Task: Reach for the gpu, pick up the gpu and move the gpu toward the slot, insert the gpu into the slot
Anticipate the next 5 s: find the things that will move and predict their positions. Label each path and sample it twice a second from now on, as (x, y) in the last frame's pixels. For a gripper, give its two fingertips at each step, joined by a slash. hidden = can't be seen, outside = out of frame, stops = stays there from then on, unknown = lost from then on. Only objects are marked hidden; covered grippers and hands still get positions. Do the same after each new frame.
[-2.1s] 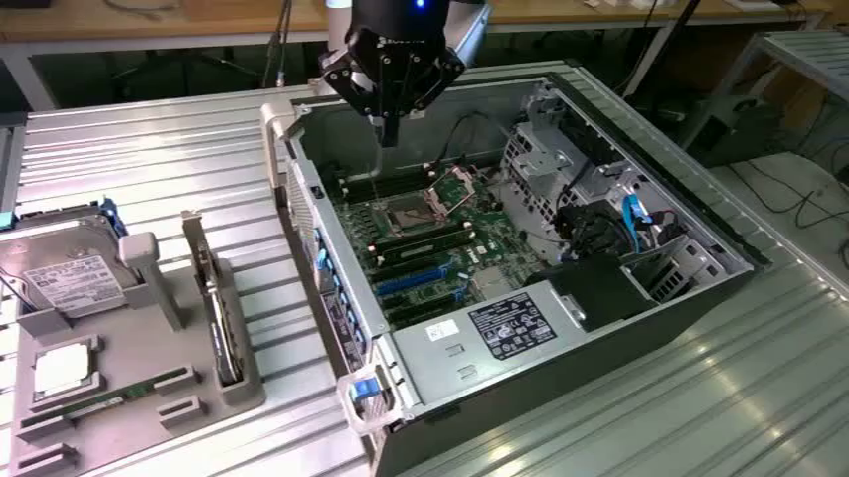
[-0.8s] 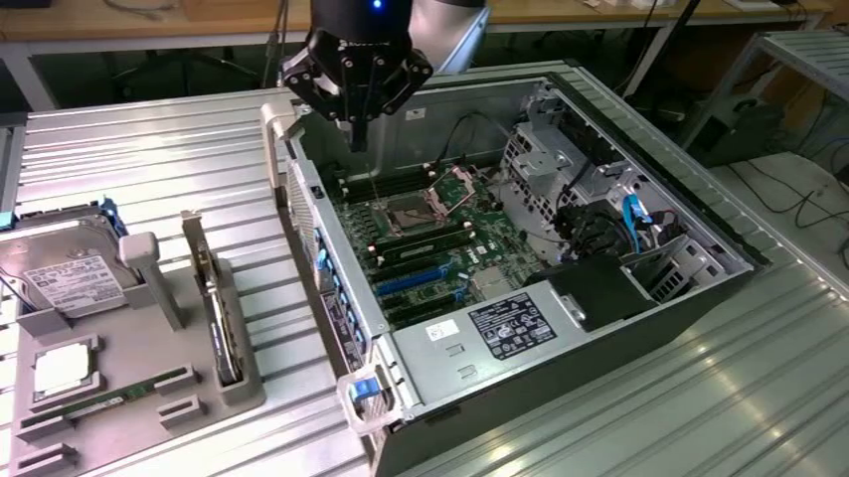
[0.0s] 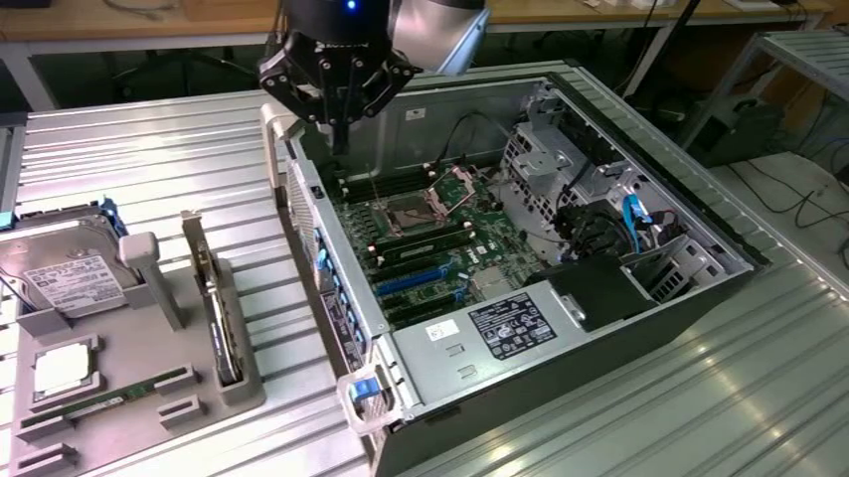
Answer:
gripper: (341, 148)/(341, 148) (330, 150)/(329, 150) (319, 152)/(318, 152) (307, 154)/(306, 154) (294, 156)/(293, 156) (282, 158)/(282, 158) (270, 160)/(270, 160) (258, 162)/(257, 162) (245, 164)/(245, 164) (230, 167)/(229, 167) (215, 169)/(214, 169)

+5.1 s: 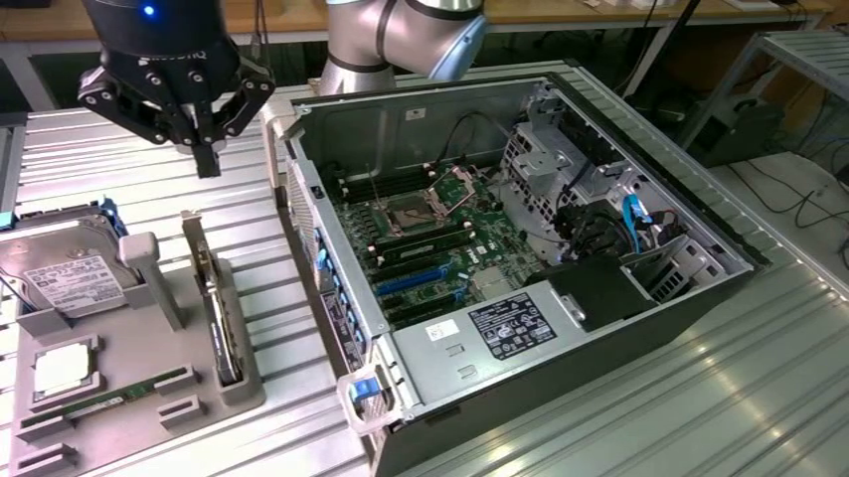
gripper: (212, 170)/(211, 170) (194, 173)/(193, 173) (183, 175)/(182, 175) (182, 175)/(181, 175) (182, 175)/(181, 175) (186, 174)/(177, 176) (199, 172)/(164, 177) (212, 168)/(148, 177) (216, 174)/(143, 185) (219, 186)/(145, 199) (220, 196)/(146, 210)

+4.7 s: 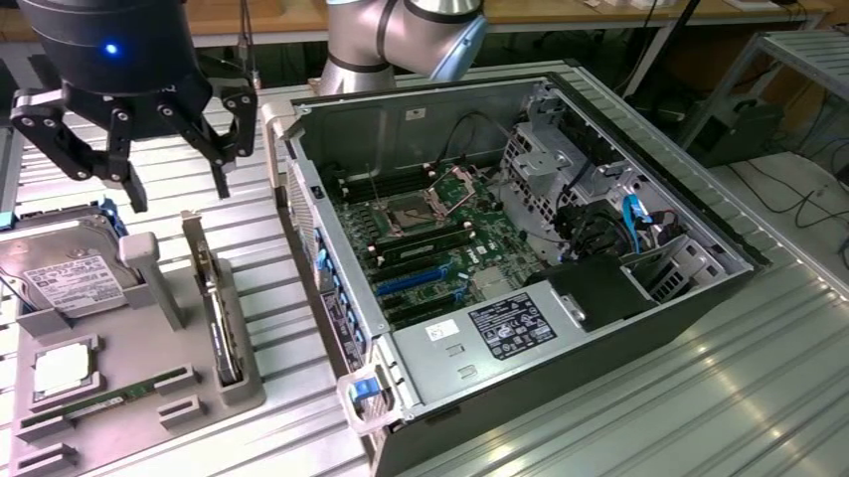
gripper: (219, 190)/(146, 203) (221, 198)/(147, 212) (225, 215)/(150, 230) (228, 228)/(153, 245) (231, 236)/(157, 253) (233, 243)/(161, 260) (235, 250)/(164, 267) (236, 256)/(167, 273) (238, 259)/(170, 276) (239, 265)/(173, 282) (241, 271)/(176, 288)

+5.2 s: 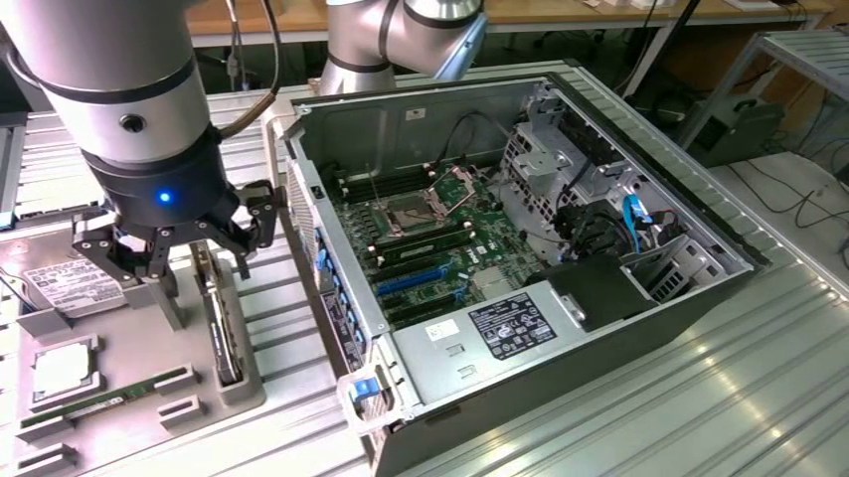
gripper: (242, 273)/(177, 290) (243, 279)/(180, 296) (244, 283)/(182, 300) (244, 285)/(184, 304) (244, 286)/(184, 305) (238, 285)/(179, 303) (231, 289)/(171, 308) (233, 298)/(174, 317) (238, 303)/(180, 322) (240, 307)/(183, 325) (241, 311)/(185, 329)

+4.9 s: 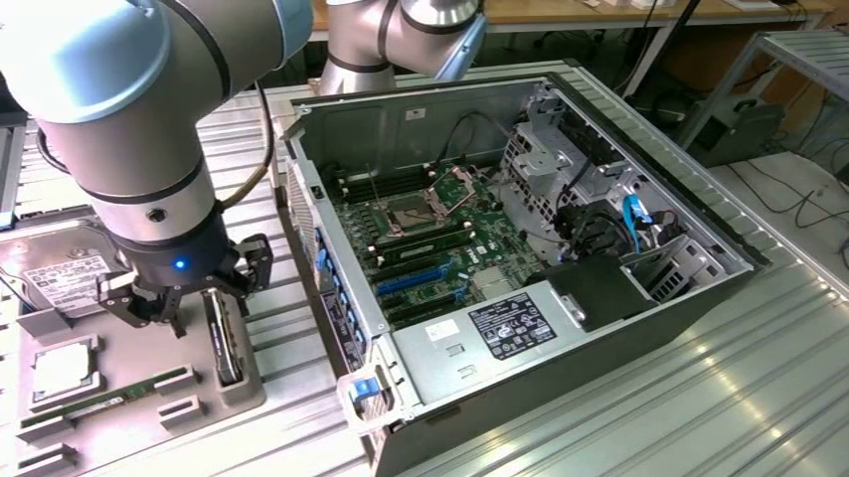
gripper: (241, 310)/(185, 329) (242, 311)/(185, 330) (241, 311)/(185, 330) (235, 314)/(194, 328) (233, 316)/(198, 327) (233, 316)/(198, 327) (226, 319)/(205, 325) stops

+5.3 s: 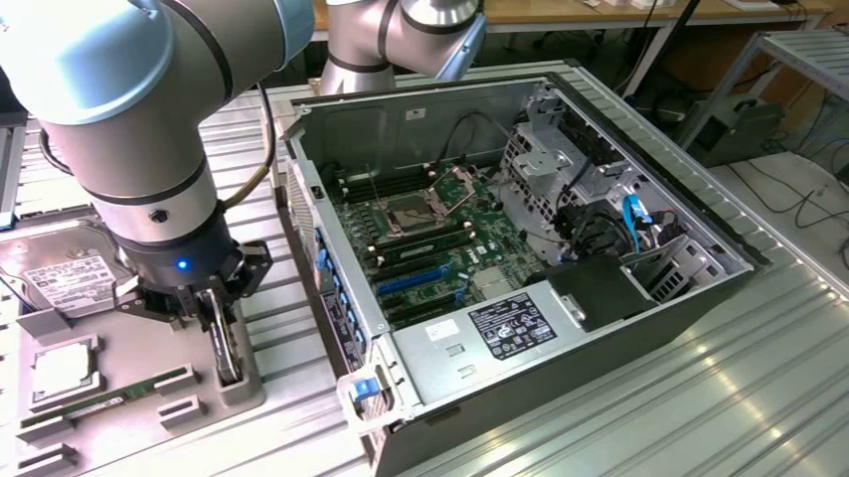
graphics card: (214, 302) (214, 302) (213, 301) (212, 300) (210, 295) (206, 288) (201, 280) (196, 270) (194, 264) (190, 257) (187, 249)
gripper: (225, 319)/(207, 325) (225, 319)/(207, 325) (225, 319)/(207, 325) (225, 318)/(207, 324) (222, 312)/(204, 318) (220, 305)/(201, 311) (216, 295)/(196, 301) (212, 285)/(192, 291) (209, 277)/(188, 283) (207, 272)/(186, 278) (205, 264)/(183, 270)

